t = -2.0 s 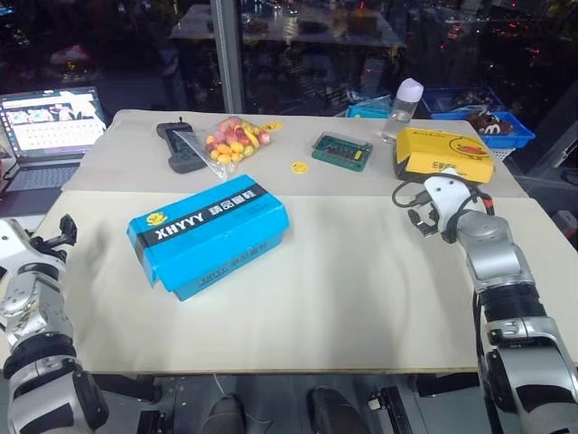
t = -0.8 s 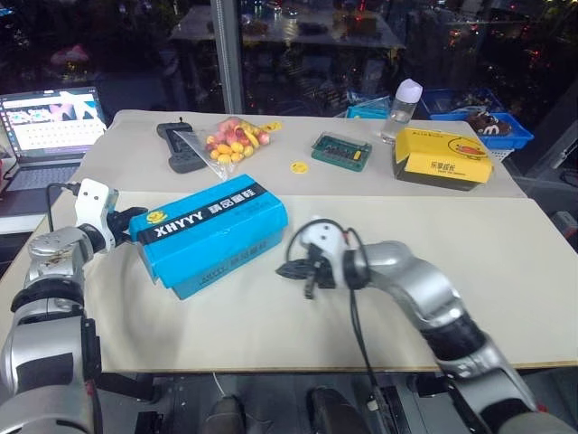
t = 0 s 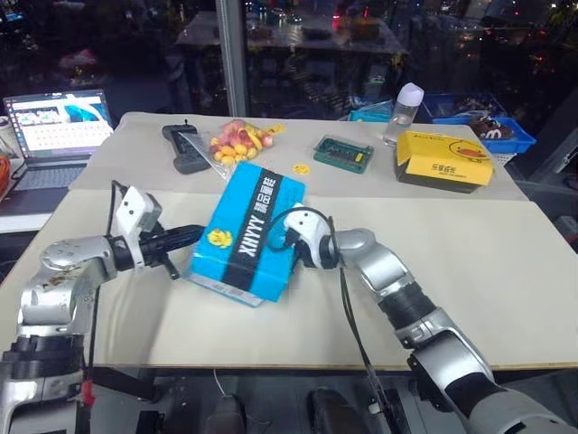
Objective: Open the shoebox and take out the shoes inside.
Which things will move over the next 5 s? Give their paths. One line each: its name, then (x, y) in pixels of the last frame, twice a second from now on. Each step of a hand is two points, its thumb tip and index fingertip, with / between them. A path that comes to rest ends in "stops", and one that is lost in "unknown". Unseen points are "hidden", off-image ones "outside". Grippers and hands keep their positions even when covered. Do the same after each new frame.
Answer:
blue shoebox: (247, 234) (258, 228) (252, 238) (255, 237) (246, 238) (235, 238) (211, 237) (189, 238) (193, 241) stops
cream clog shoe: hidden hidden hidden hidden hidden hidden hidden (221, 249) (229, 250) (237, 250) (231, 250)
cream clog shoe: hidden hidden hidden hidden hidden hidden hidden (192, 240) (200, 239) stops
left robot hand: (176, 277)/(205, 231) (201, 309)/(233, 265) (182, 285)/(209, 243) (187, 273)/(211, 234) (148, 281)/(181, 234) (79, 377)/(154, 301) (88, 382)/(160, 298) (90, 368)/(160, 287) (77, 340)/(144, 262) (64, 313)/(127, 238) (84, 296)/(143, 236)
right robot hand: (293, 268)/(278, 241) (308, 226)/(294, 205) (307, 248)/(288, 223) (314, 259)/(291, 233) (315, 263)/(290, 238) (312, 259)/(281, 235) (273, 234)/(235, 210) (232, 208)/(188, 181) (251, 218)/(207, 191) (271, 227)/(227, 201) (266, 252)/(215, 246)

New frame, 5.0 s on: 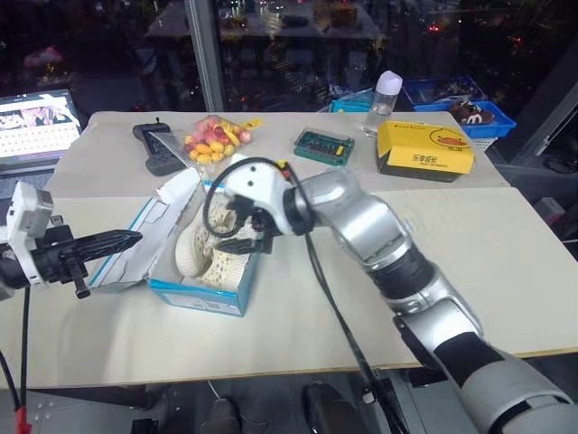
blue shoebox: (192, 244) (192, 244) (193, 244) (192, 244) (214, 246) (240, 248) (244, 249) (243, 248) (245, 248) (248, 246) (253, 242)
cream clog shoe: (231, 250) (231, 250) (232, 250) (231, 250) (240, 208) (250, 157) (357, 187) (414, 218) (417, 228) (421, 228) (426, 229)
cream clog shoe: (203, 238) (203, 238) (204, 237) (203, 238) (226, 239) (254, 241) (257, 241) (256, 241) (258, 241) (261, 239) (264, 234)
left robot hand: (84, 296)/(143, 236) (84, 302)/(144, 243) (82, 306)/(141, 244) (82, 305)/(141, 243) (83, 302)/(141, 241) (85, 299)/(142, 238) (93, 290)/(148, 231) (100, 282)/(155, 226) (103, 280)/(157, 224) (104, 281)/(157, 225) (103, 285)/(155, 228)
right robot hand: (266, 252)/(215, 246) (244, 264)/(213, 259) (242, 264)/(213, 258) (238, 269)/(213, 246) (254, 214)/(232, 193) (276, 155)/(250, 133) (358, 186)/(357, 163) (402, 215)/(413, 190) (354, 215)/(367, 191) (272, 223)/(285, 198) (268, 248)/(273, 223)

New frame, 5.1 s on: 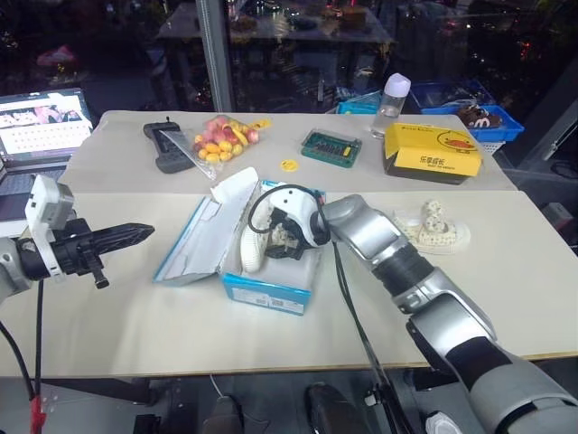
blue shoebox: (254, 241) (249, 240) (249, 239) (244, 237) stops
cream clog shoe: (265, 233) (259, 232) (259, 231) (251, 218) (256, 192) (320, 119) (405, 142) (438, 227) (432, 267) (429, 263) (424, 255)
left robot hand: (103, 286)/(154, 229) (103, 288)/(154, 231) (101, 287)/(153, 229) (101, 288)/(152, 230) (101, 288)/(152, 231) (108, 286)/(159, 230) (119, 285)/(170, 232) (131, 284)/(182, 234) (137, 282)/(187, 233) (140, 278)/(187, 229) (149, 259)/(171, 213)
right robot hand: (267, 253)/(270, 228) (280, 241)/(266, 228) (280, 239)/(266, 225) (276, 223)/(259, 211) (287, 197)/(266, 185) (356, 135)/(331, 113) (445, 157)/(418, 136) (485, 241)/(456, 222) (473, 275)/(447, 260) (482, 250)/(457, 237) (467, 192)/(440, 171)

